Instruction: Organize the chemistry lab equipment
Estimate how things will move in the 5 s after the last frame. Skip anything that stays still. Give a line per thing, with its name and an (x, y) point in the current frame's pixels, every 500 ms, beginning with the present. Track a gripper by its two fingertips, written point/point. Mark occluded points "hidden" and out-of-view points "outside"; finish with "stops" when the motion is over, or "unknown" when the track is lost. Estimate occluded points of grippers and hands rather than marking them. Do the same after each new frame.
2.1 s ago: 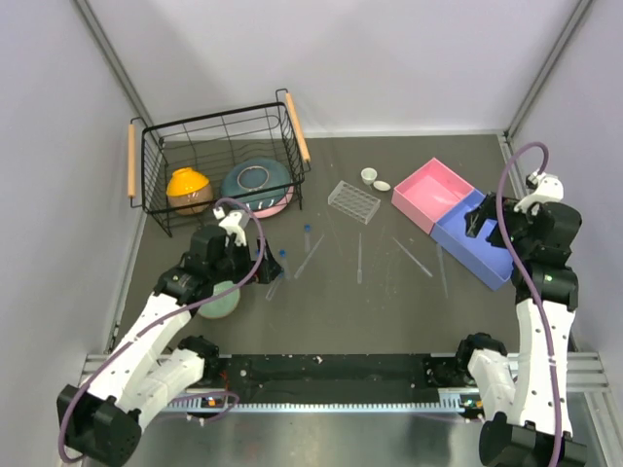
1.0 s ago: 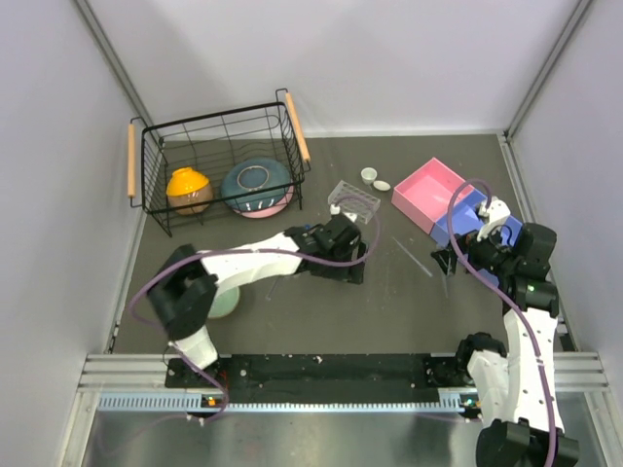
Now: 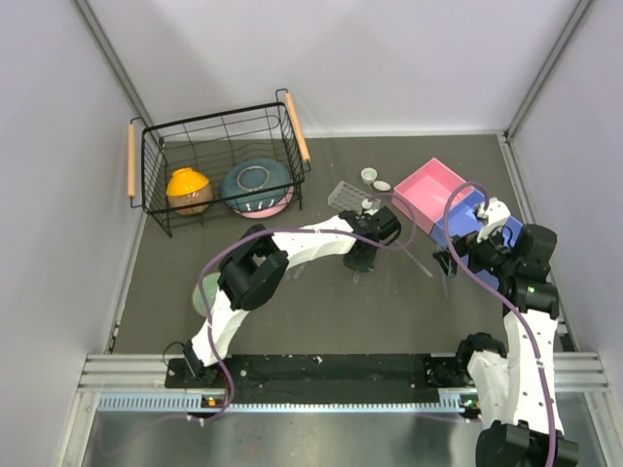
clear plastic pipette: (360, 258) (355, 261) (349, 266) (369, 262) (385, 260) (388, 255) (424, 195) (445, 181) (442, 188) (432, 200) (432, 200)
robot's left gripper: (356, 268)/(359, 269) (349, 274)/(349, 274) (344, 281)/(344, 281) (367, 278)/(367, 278) (382, 276)/(382, 276) (354, 271)/(379, 281) (299, 292)/(327, 303) (291, 294)/(321, 304) (290, 295)/(320, 304) (286, 294)/(316, 303) (274, 281)/(305, 286)
robot's right gripper: (435, 252)/(465, 238) (435, 252)/(464, 239) (415, 263)/(430, 244) (383, 264)/(388, 257) (376, 258)/(376, 258) (381, 253)/(381, 253) (416, 192)/(416, 192) (447, 172)/(447, 172) (439, 184)/(442, 184) (432, 188)/(448, 187) (418, 235)/(438, 221)

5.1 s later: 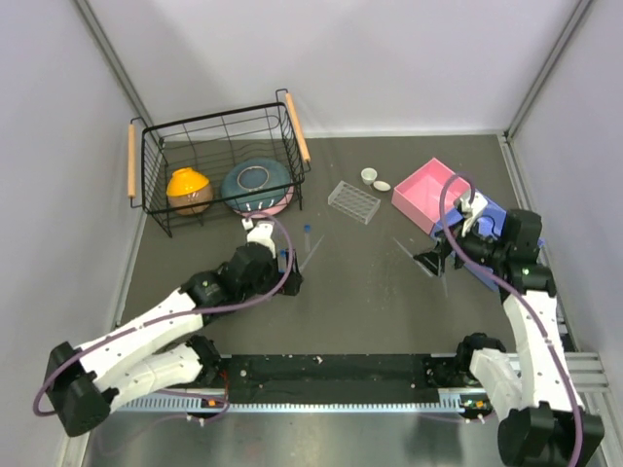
clear plastic pipette: (309, 257) (309, 257) (309, 257) (312, 259) (323, 267) (346, 277) (366, 271) (379, 264) (389, 262) (404, 243) (433, 199)
robot's left gripper: (269, 275)/(301, 278) (291, 265)/(317, 271) (297, 264)/(315, 270) (302, 266)/(309, 269) (316, 280)/(316, 280) (345, 291)/(345, 291) (364, 284)/(364, 284) (379, 278)/(379, 278) (389, 277)/(389, 277) (370, 276)/(388, 284) (301, 273)/(329, 280)
robot's right gripper: (415, 253)/(436, 234) (419, 256)/(444, 235) (423, 254)/(448, 234) (423, 254)/(448, 233) (423, 254)/(448, 234) (417, 259)/(439, 237) (399, 270)/(406, 251) (384, 256)/(390, 255) (384, 255)/(385, 255) (394, 243)/(394, 243) (433, 190)/(433, 190)

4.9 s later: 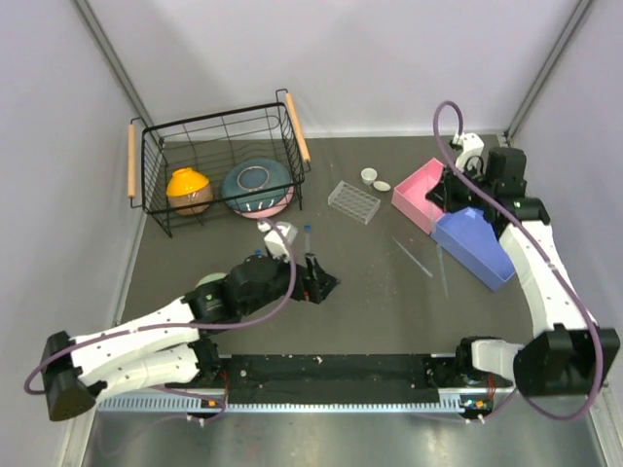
clear plastic pipette: (431, 202) (440, 182) (434, 188) (427, 197) stops
robot's left gripper: (311, 271)/(338, 279) (278, 285)/(306, 290) (275, 284)/(304, 289) (276, 285)/(304, 289) stops
robot's right gripper: (428, 195)/(428, 195) (438, 178)/(438, 178) (434, 180)/(434, 180) (433, 183)/(439, 182) (433, 197)/(440, 195) (422, 235)/(430, 231) (429, 265)/(437, 259) (437, 269)/(447, 264) (440, 272)/(445, 269) (442, 270)/(442, 270) (442, 262)/(442, 262)

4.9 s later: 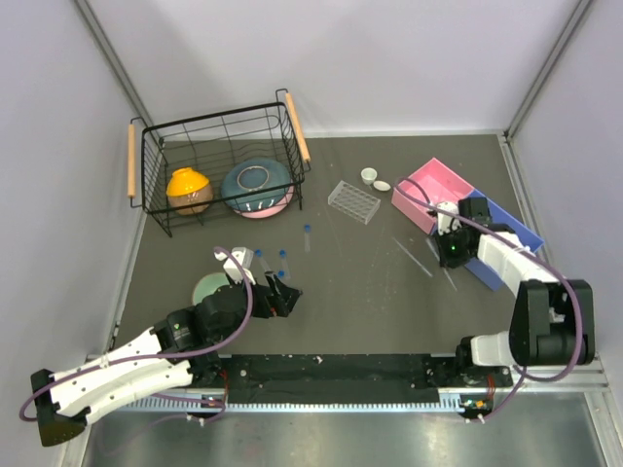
clear plastic pipette: (441, 264) (443, 239) (437, 194) (442, 178) (439, 185) (435, 193) stops
robot's right gripper: (442, 264)/(442, 264) (442, 237)/(442, 237) (438, 194)/(438, 194) (444, 179)/(444, 179) (440, 181)/(440, 181) (435, 193)/(443, 195) (424, 212)/(439, 203) (403, 269)/(414, 242) (401, 281)/(415, 254) (401, 275)/(420, 252) (408, 273)/(419, 262)

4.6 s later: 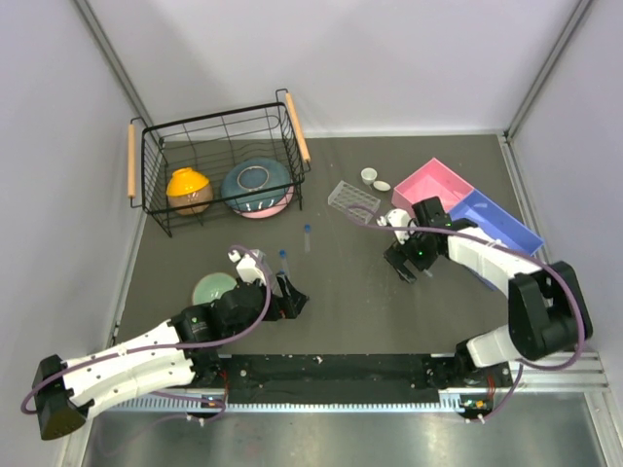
clear plastic pipette: (413, 257) (410, 258) (407, 260) (404, 262) (402, 263) (403, 227) (423, 190) (434, 191) (433, 195) stops
robot's left gripper: (279, 297)/(306, 296) (277, 296)/(304, 295) (277, 296)/(304, 295) (277, 296)/(304, 295) (277, 296)/(304, 295) (277, 296)/(304, 295) (276, 296)/(304, 295) (276, 297)/(303, 295) (275, 297)/(303, 296) (266, 291)/(296, 290) (250, 283)/(282, 282)
robot's right gripper: (402, 277)/(421, 255) (408, 272)/(418, 263) (412, 266)/(413, 265) (411, 267)/(411, 267) (408, 270)/(408, 270) (409, 235)/(409, 235) (433, 188)/(433, 188) (436, 194)/(436, 194) (435, 195)/(440, 196) (430, 198)/(441, 195) (418, 247)/(436, 231)

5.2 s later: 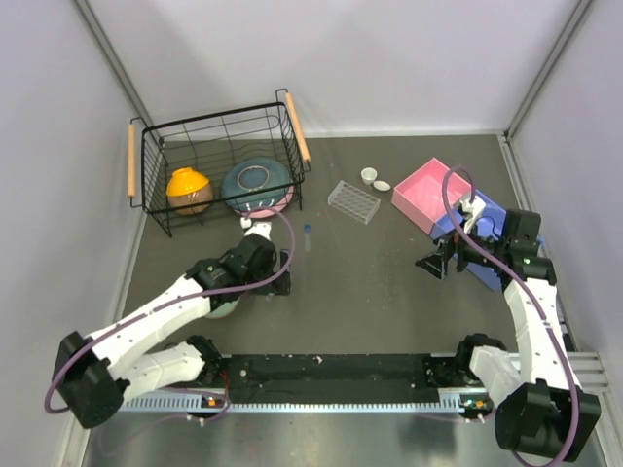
robot's left gripper: (255, 283)/(288, 284) (257, 287)/(289, 292) (256, 291)/(288, 297) (256, 294)/(288, 301) (257, 295)/(289, 301) (258, 295)/(290, 301) (259, 294)/(290, 301) (266, 293)/(286, 298) (273, 292)/(281, 294) (276, 292)/(279, 293) (279, 298)/(282, 299)

